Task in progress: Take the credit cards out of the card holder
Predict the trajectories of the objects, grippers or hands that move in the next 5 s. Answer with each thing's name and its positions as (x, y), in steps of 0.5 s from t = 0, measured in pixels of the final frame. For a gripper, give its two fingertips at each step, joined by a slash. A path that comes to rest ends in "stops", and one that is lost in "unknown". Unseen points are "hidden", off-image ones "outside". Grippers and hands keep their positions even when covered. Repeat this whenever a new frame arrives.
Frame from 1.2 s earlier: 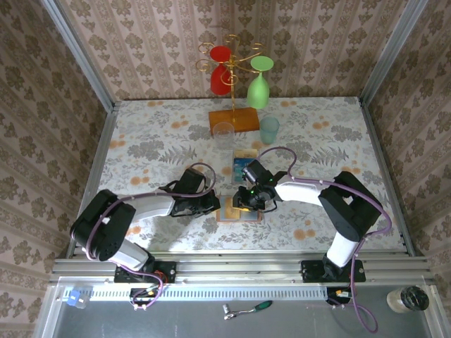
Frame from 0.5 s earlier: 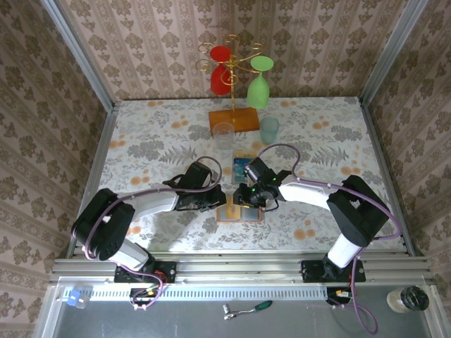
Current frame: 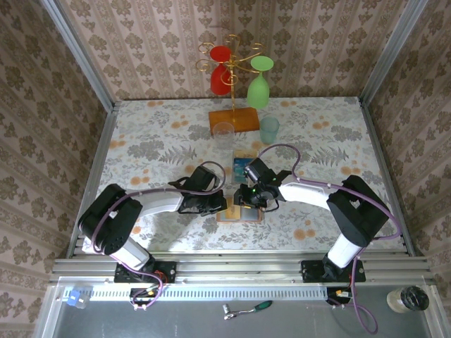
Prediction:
gold credit card: (233, 208) (232, 208) (231, 208) (231, 208) (231, 208) (231, 208) (236, 207) (242, 206) (246, 200) (249, 193) (252, 168)
robot's left gripper: (226, 208)/(226, 208) (226, 208)/(226, 207) (226, 208)/(226, 208) (226, 208)/(226, 207) (226, 207)/(226, 207) (226, 207)/(226, 207) (224, 209)/(224, 209) (224, 210)/(224, 210) (223, 208)/(223, 208) (220, 203)/(221, 203) (216, 201)/(217, 201)
robot's right gripper: (236, 203)/(242, 204) (235, 205)/(241, 207) (236, 206)/(240, 207) (235, 206)/(240, 207) (235, 207)/(239, 208) (237, 207)/(238, 207) (242, 205)/(242, 205) (246, 205)/(246, 205) (246, 197)/(246, 197) (251, 190)/(251, 190) (253, 166)/(253, 166)

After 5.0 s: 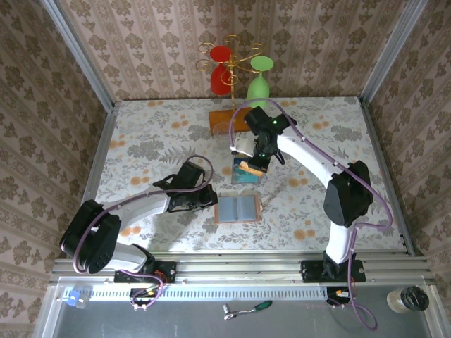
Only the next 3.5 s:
gold credit card: (252, 168) (249, 156) (247, 150) stops
robot's left gripper: (216, 201)/(217, 201) (213, 199)/(214, 199) (211, 199)/(212, 198) (201, 197)/(208, 194) (167, 192)/(189, 184) (137, 183)/(162, 176) (124, 176)/(149, 171) (131, 161)/(155, 159)
robot's right gripper: (253, 166)/(253, 166) (250, 144)/(250, 144) (251, 147)/(251, 146) (254, 151)/(257, 143) (263, 169)/(277, 149) (283, 174)/(304, 160) (293, 163)/(317, 157) (299, 155)/(324, 154)

